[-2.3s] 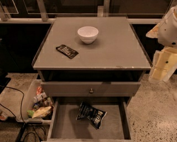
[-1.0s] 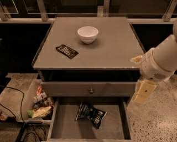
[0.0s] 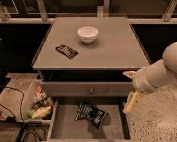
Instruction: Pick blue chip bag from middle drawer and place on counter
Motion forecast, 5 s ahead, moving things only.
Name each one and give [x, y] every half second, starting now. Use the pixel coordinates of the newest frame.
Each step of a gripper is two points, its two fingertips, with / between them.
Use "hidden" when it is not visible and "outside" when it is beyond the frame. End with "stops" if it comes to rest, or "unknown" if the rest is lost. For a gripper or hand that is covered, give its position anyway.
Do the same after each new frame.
robot gripper: [123, 73]/[125, 112] [121, 80]/[122, 116] [118, 86]/[119, 120] [115, 92]/[115, 124] [109, 98]/[109, 128] [105, 102]/[103, 131] [104, 103]/[101, 131] [102, 103]/[96, 129] [100, 103]/[93, 128] [99, 105]/[91, 127] [97, 107]/[91, 124]

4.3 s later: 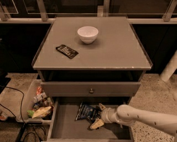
blue chip bag: [91, 115] [90, 114] [90, 114] [91, 114] [94, 113] [102, 109] [111, 107] [119, 107] [124, 104] [129, 98] [133, 95]
robot gripper: [99, 104]/[91, 128] [97, 106]/[91, 125] [96, 109]/[90, 122] [96, 110]/[91, 119] [98, 110]/[94, 118] [106, 106]/[103, 114] [115, 103]/[112, 112] [124, 103]/[122, 112] [130, 100]/[128, 110] [135, 94]/[134, 104] [140, 90]/[140, 101]

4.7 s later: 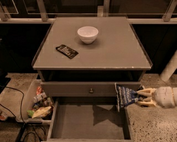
blue chip bag: [130, 97] [134, 94] [139, 91] [142, 83] [143, 67] [135, 45] [127, 32] [122, 35] [117, 40] [113, 46] [111, 49]
robot gripper: [137, 92]/[136, 102] [142, 89]/[142, 100] [147, 85]/[147, 98] [151, 77]/[153, 91] [152, 59]/[156, 74] [143, 36]/[144, 51] [136, 24]/[135, 38] [129, 29]/[128, 41] [123, 35]/[122, 45] [118, 42]/[118, 52] [116, 45]/[115, 54]

